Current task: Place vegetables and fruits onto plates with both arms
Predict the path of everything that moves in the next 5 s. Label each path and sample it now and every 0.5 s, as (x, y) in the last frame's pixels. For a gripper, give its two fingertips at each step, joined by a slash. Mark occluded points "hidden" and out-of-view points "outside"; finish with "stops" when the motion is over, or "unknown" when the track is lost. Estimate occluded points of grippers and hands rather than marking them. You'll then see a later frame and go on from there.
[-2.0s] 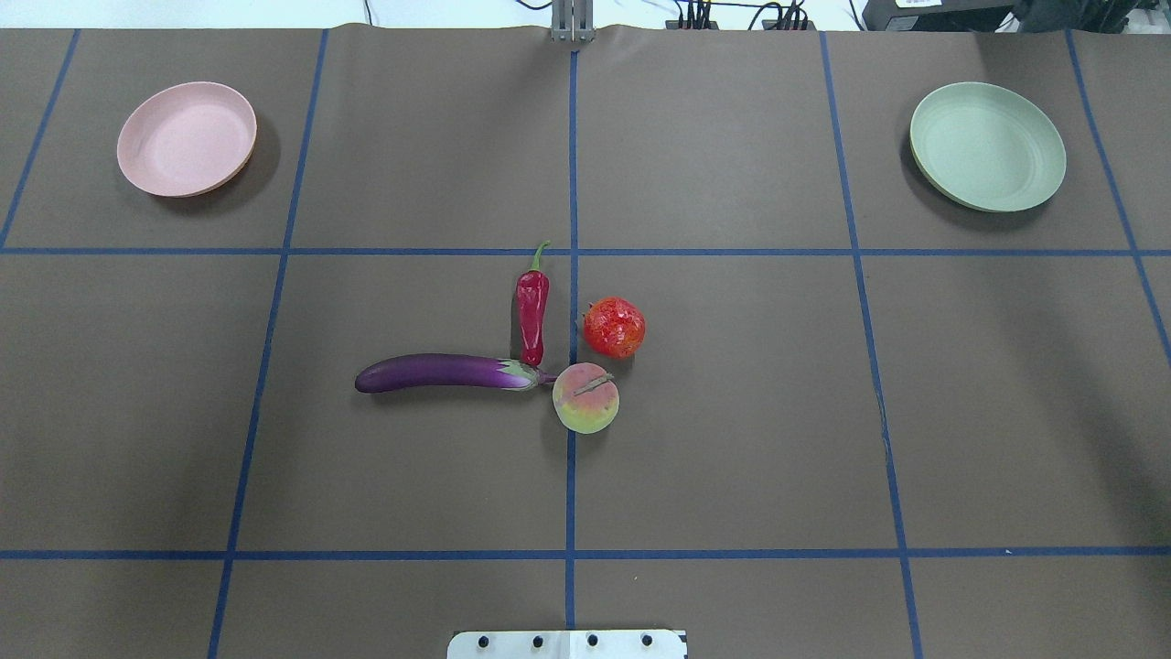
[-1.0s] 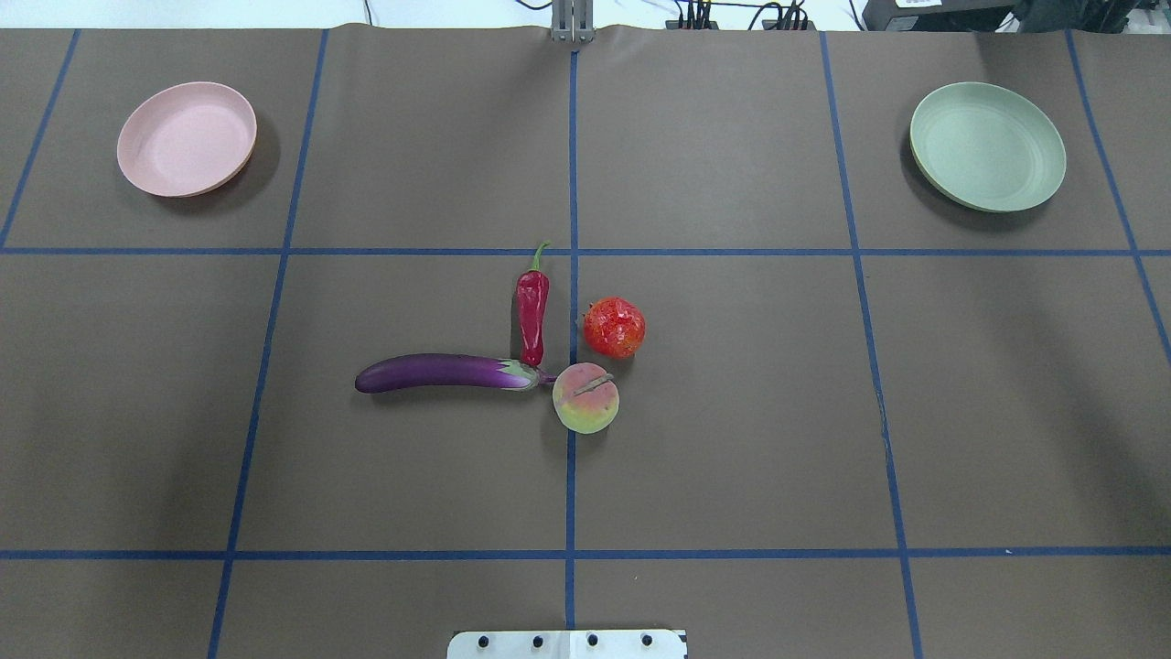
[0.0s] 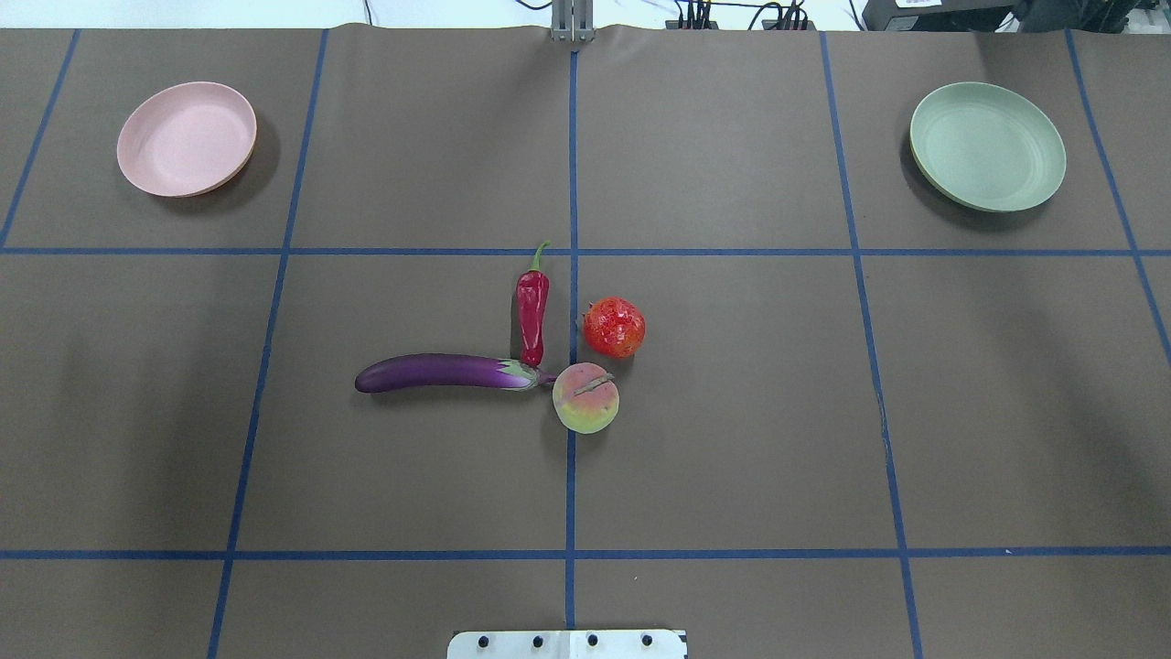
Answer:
red pomegranate: (613, 328) (613, 328) (613, 328) (613, 328) (613, 328) (613, 328) (621, 315) (657, 284) (790, 213) (894, 172) (964, 163)
robot's right gripper: outside (1062, 171)/(1126, 147) (831, 189)/(901, 177) (685, 279)/(757, 268) (601, 304)/(670, 297) (582, 317)/(648, 310) (585, 331)/(642, 323) (615, 282)/(673, 277) (735, 207)/(793, 196) (902, 173)/(956, 156) (1007, 161)/(1055, 145)

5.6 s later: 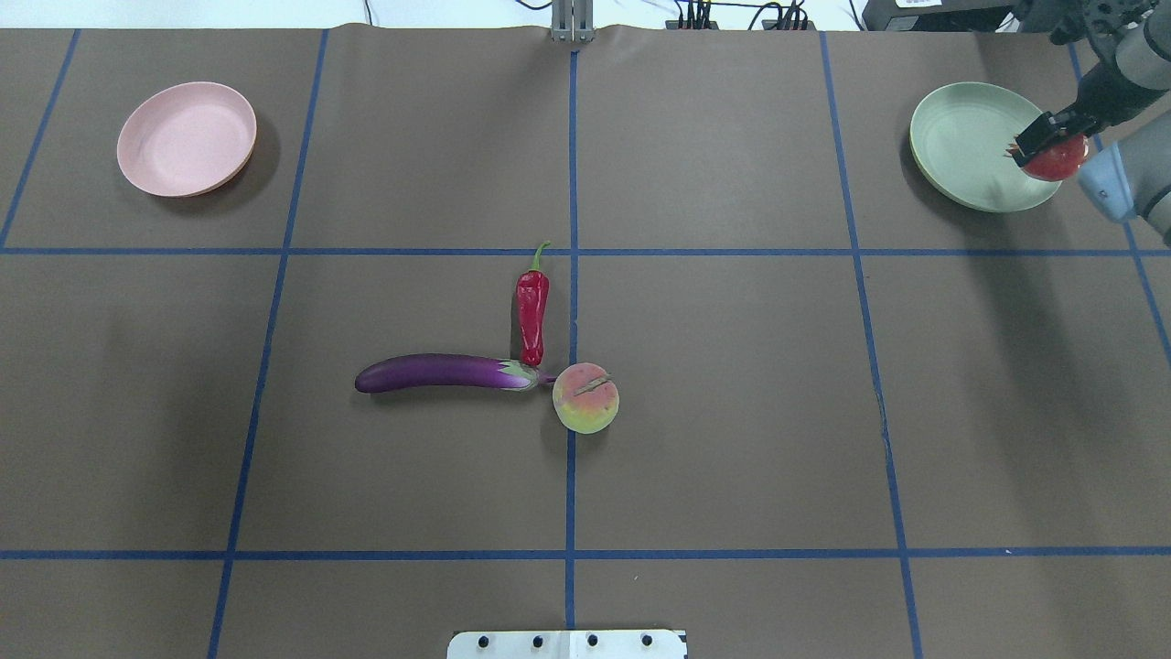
red pomegranate: (1052, 152) (1027, 151) (988, 150) stops
red chili pepper: (531, 311) (531, 311) (531, 311) (531, 311) (531, 311) (531, 311) (531, 311) (531, 311) (531, 311) (522, 283) (487, 218)
robot's left gripper: outside outside outside (38, 128)/(105, 134) (292, 180)/(359, 178) (440, 234)/(507, 225) (491, 288)/(555, 283) (508, 306)/(555, 304) (513, 309)/(548, 308) (515, 290)/(537, 289) (455, 193)/(478, 193)
robot's right gripper: (1014, 162)/(1062, 146) (967, 155)/(1014, 142) (956, 137)/(1011, 124) (957, 116)/(1015, 105) (957, 118)/(1015, 107) (958, 124)/(1016, 113) (958, 126)/(1016, 115) (957, 127)/(1015, 116) (958, 129)/(1016, 117) (959, 132)/(1016, 121) (944, 133)/(1002, 123)

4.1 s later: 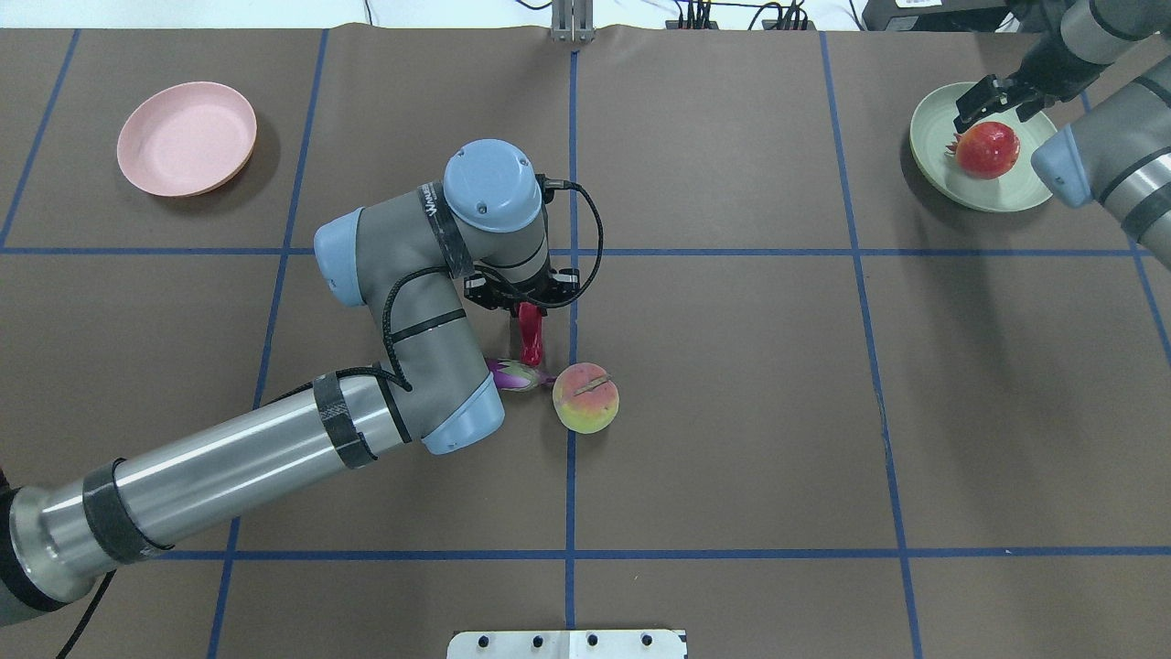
red chili pepper: (531, 311) (520, 277) (479, 205) (320, 144) (183, 103) (147, 123) (155, 144) stops
robot's left gripper: (514, 309)/(547, 308) (511, 277)/(533, 276) (436, 175)/(458, 175) (298, 105)/(320, 110) (164, 96)/(184, 103) (135, 117)/(155, 123) (119, 114)/(169, 131) (135, 107)/(193, 121) stops
robot's right gripper: (958, 129)/(1016, 118) (958, 132)/(1016, 121) (937, 133)/(995, 123) (865, 129)/(925, 128) (781, 153)/(846, 160) (684, 215)/(757, 223) (620, 299)/(694, 308) (582, 383)/(658, 391) (566, 415)/(640, 421) (547, 410)/(617, 415) (553, 410)/(622, 414)

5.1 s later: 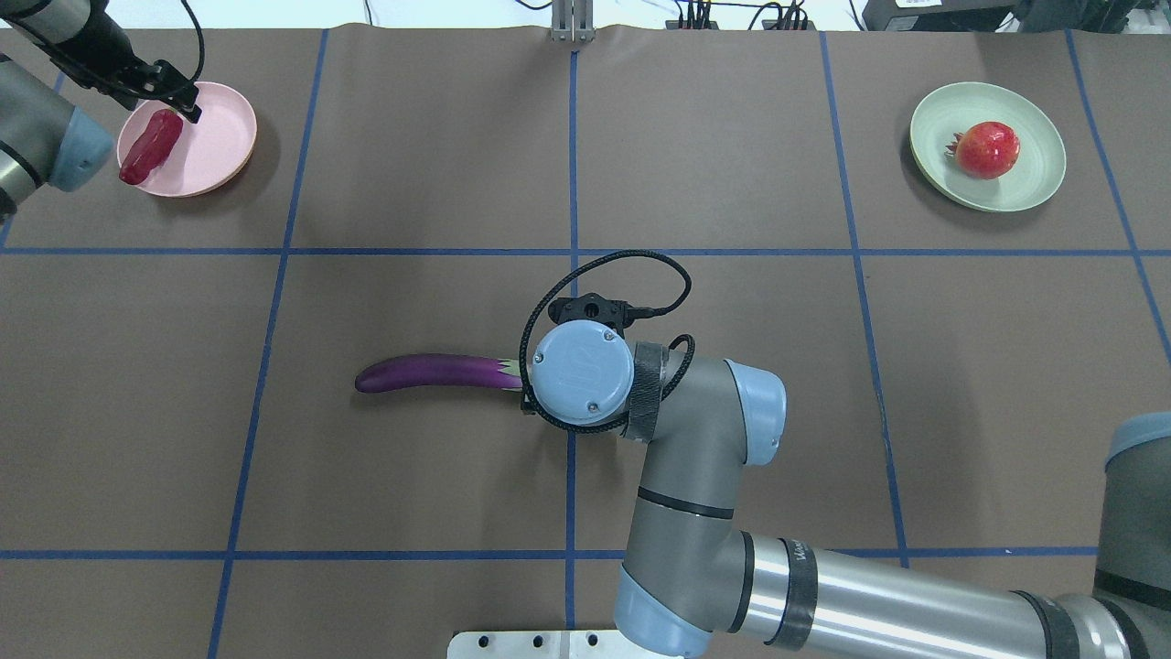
yellow-pink peach: hidden (622, 306) (647, 262) (765, 161) (895, 100) (960, 100) (980, 106) stops
robot's left gripper: (138, 106)/(197, 118) (139, 106)/(198, 118) (147, 100)/(207, 111) (208, 107)/(270, 107) (265, 126)/(327, 121) (280, 129)/(342, 123) (335, 173)/(397, 159) (427, 281)/(492, 274) (450, 327)/(512, 345) (404, 322)/(450, 366) (402, 347)/(441, 398)
robot's right gripper: (555, 407)/(623, 412) (574, 359)/(633, 364) (644, 234)/(704, 236) (756, 148)/(813, 142) (874, 106)/(925, 96) (945, 113)/(994, 105) (959, 112)/(1018, 101) (967, 95)/(1026, 86) stops

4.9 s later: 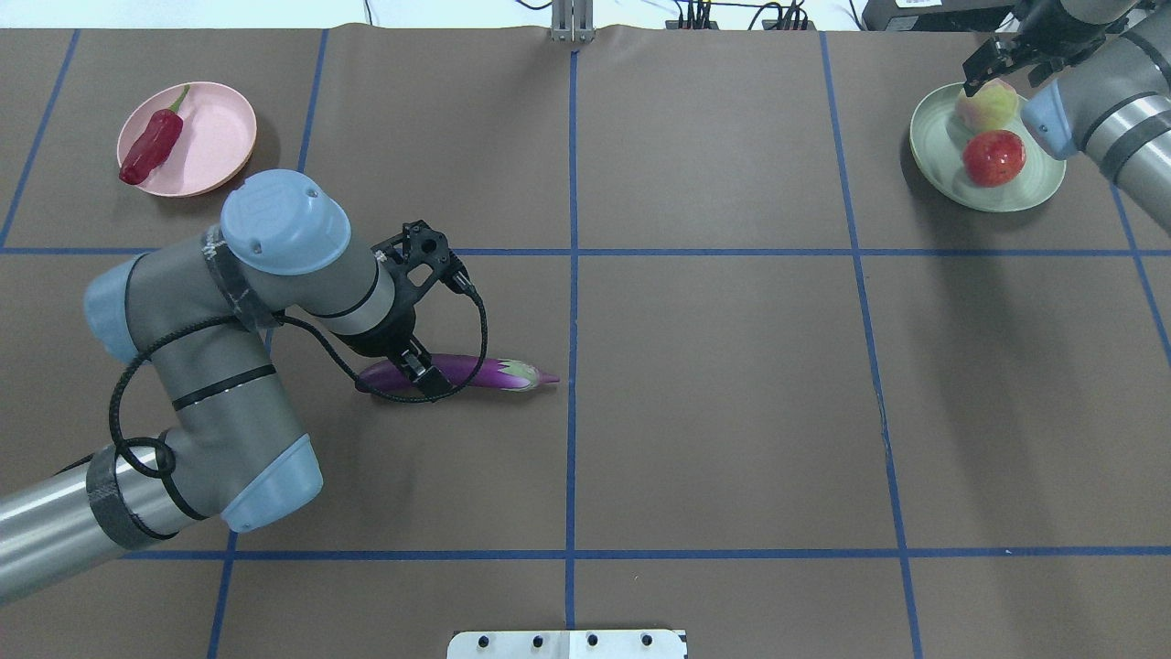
purple eggplant: (452, 373) (450, 366) (448, 371) (448, 370) (448, 361) (408, 279) (337, 222) (262, 169) (187, 116) (191, 111) (210, 115)
robot's left gripper: (401, 343)/(440, 395) (409, 356)/(445, 408) (415, 358)/(449, 407) (427, 361)/(455, 394) (436, 362)/(454, 379) (402, 287)/(426, 296) (308, 190)/(332, 190) (207, 127)/(230, 129) (160, 95)/(183, 99) (148, 71)/(212, 80) (84, 64)/(149, 70)
robot's right gripper: (969, 94)/(1028, 85) (972, 97)/(1031, 88) (972, 98)/(1032, 90) (971, 98)/(1031, 90) (970, 96)/(1029, 88) (967, 94)/(1027, 87) (965, 99)/(1025, 91) (962, 101)/(1022, 93) (956, 103)/(1016, 95) (951, 72)/(1014, 64) (1039, 49)/(1114, 36)

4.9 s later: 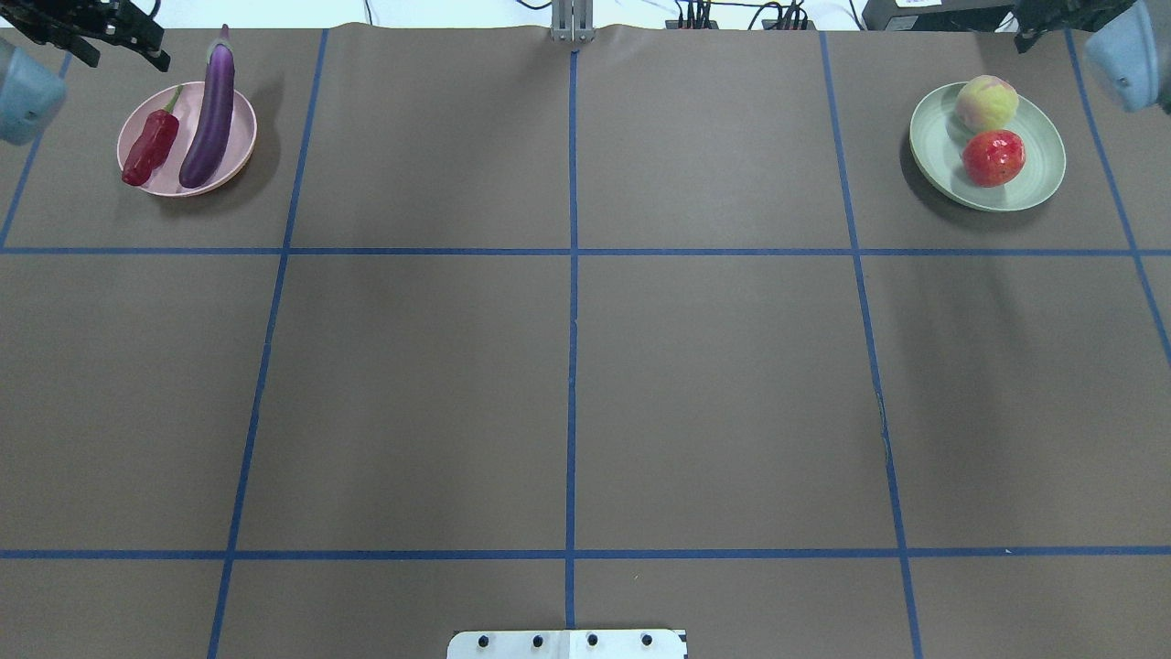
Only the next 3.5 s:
robot's left gripper: (98, 64)/(163, 69) outside/(13, 79) outside outside outside outside stops
robot's right gripper: (1023, 50)/(1097, 38) (1140, 100)/outside outside outside outside outside outside outside

